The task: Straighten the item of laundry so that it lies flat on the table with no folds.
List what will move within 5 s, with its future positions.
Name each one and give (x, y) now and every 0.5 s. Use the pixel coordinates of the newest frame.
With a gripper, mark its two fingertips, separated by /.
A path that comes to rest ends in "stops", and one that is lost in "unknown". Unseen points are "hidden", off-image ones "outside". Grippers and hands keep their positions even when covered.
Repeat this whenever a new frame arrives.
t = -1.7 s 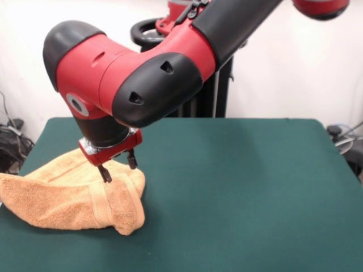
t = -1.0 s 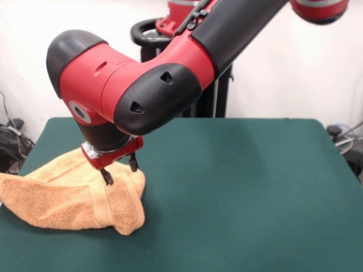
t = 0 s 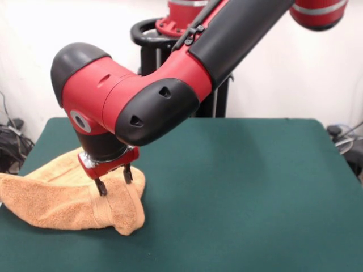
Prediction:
gripper: (126, 182)/(109, 191) (126, 182)/(109, 191) (136, 171)/(119, 182) (138, 168)/(121, 178) (139, 169)/(122, 180) (135, 174)/(118, 184) (127, 183)/(110, 192) (127, 183)/(110, 192) (127, 183)/(110, 192) (127, 183)/(110, 192) (130, 183)/(113, 193)

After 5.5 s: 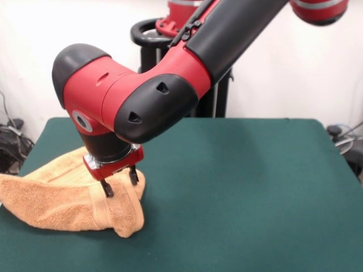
orange towel: (77, 194) (77, 194) (77, 194) (77, 194) (76, 194) (76, 194) (70, 194) (69, 193) (70, 193) (69, 194) (65, 199)
gripper: (132, 184)/(115, 193) (133, 184)/(116, 194) (133, 184)/(116, 194) (130, 182)/(114, 192) (128, 184)/(112, 193) (128, 184)/(111, 193) (120, 184)/(103, 192) (115, 185)/(102, 191) (108, 188)/(108, 188) (107, 188)/(107, 188) (93, 192)/(93, 192)

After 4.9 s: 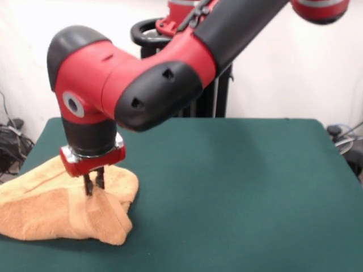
orange towel: (65, 198) (64, 201) (71, 231) (85, 244) (104, 244) (116, 248) stops
gripper: (100, 191)/(100, 191) (75, 196)/(75, 196) (78, 219)/(78, 219) (97, 243)/(97, 243) (147, 220)/(147, 220) (164, 220)/(147, 233) (169, 221)/(151, 235) (128, 199)/(113, 212) (125, 191)/(112, 203) (116, 197)/(116, 197) (115, 197)/(115, 197)

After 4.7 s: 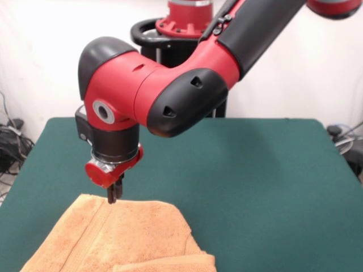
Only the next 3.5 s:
gripper: (116, 197)/(116, 197) (113, 197)/(113, 197) (103, 195)/(103, 195) (98, 192)/(98, 192) (83, 186)/(83, 186) (75, 193)/(75, 193) (83, 205)/(83, 205) (89, 211)/(89, 211)

